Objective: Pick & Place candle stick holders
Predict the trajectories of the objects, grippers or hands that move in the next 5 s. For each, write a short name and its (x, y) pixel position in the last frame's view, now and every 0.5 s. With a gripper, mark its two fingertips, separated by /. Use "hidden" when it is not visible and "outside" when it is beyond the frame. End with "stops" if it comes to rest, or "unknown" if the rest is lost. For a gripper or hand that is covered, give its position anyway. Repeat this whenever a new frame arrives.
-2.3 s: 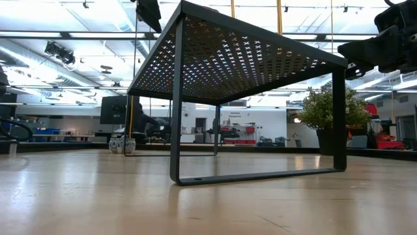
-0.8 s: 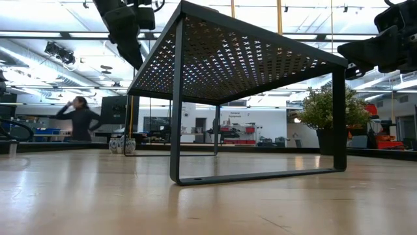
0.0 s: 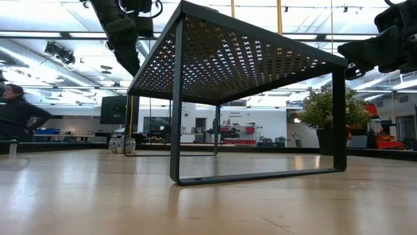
robot's left gripper: (139, 78)/(139, 72) (138, 79)/(139, 73) (137, 79)/(138, 75) (137, 82)/(138, 78) (135, 90)/(137, 87) (130, 106)/(134, 104) (120, 126)/(123, 126) (121, 138)/(125, 140) (121, 146)/(125, 148) (121, 152)/(125, 153) (121, 152)/(126, 153)

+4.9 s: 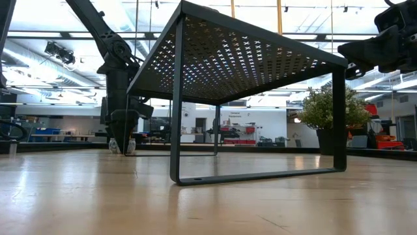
patterned ceramic candle holder: (122, 146) (122, 146) (123, 146) (121, 141) (119, 128) (125, 109) (135, 87) (151, 65) (149, 47) (146, 30) (137, 14)
robot's left gripper: (121, 152)/(125, 153) (122, 152)/(126, 153) (122, 152)/(126, 153) (117, 149)/(121, 149) (115, 137)/(119, 136) (123, 117)/(128, 114) (133, 97)/(138, 92) (153, 76)/(153, 67) (153, 67)/(149, 55) (153, 45)/(143, 29) (151, 30)/(132, 12)

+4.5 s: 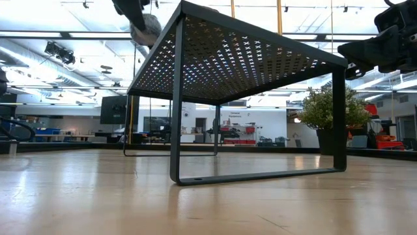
patterned ceramic candle holder: (146, 30) (137, 14) hidden hidden (144, 1) (150, 2) (159, 7) (166, 21) (169, 39) (170, 43) hidden
robot's left gripper: (153, 45)/(143, 29) (151, 30)/(132, 12) (146, 6)/outside outside (163, 3)/outside (172, 8)/outside (179, 14)/(147, 9) (187, 31)/(152, 30) (193, 55)/(157, 55) (195, 58)/(158, 58) (204, 53)/(165, 55)

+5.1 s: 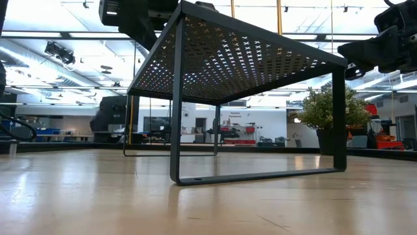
robot's left gripper: (203, 53)/(163, 56) (201, 56)/(161, 57) (207, 48)/(166, 47) (208, 52)/(166, 49) (204, 54)/(167, 52) (200, 59)/(167, 57) (196, 62)/(163, 58) (197, 67)/(160, 64) (199, 55)/(161, 53) (185, 42)/(146, 37) (165, 41)/(120, 31)

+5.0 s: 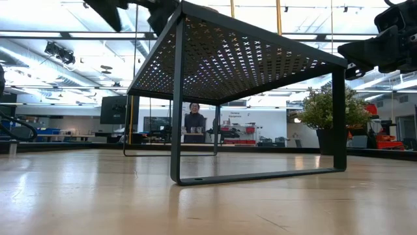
robot's left gripper: (165, 41)/(120, 31) (149, 33)/(93, 19) (129, 17)/outside outside outside outside outside outside outside outside outside

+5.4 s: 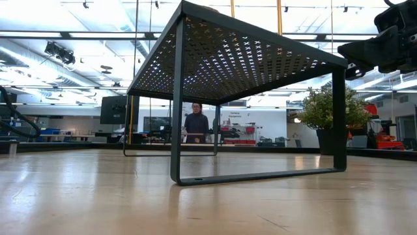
patterned ceramic candle holder: hidden hidden hidden hidden hidden hidden hidden hidden hidden (55, 16) (106, 40)
robot's left gripper: outside outside outside outside outside outside outside outside (4, 1)/outside (90, 30)/outside (125, 51)/(100, 35)

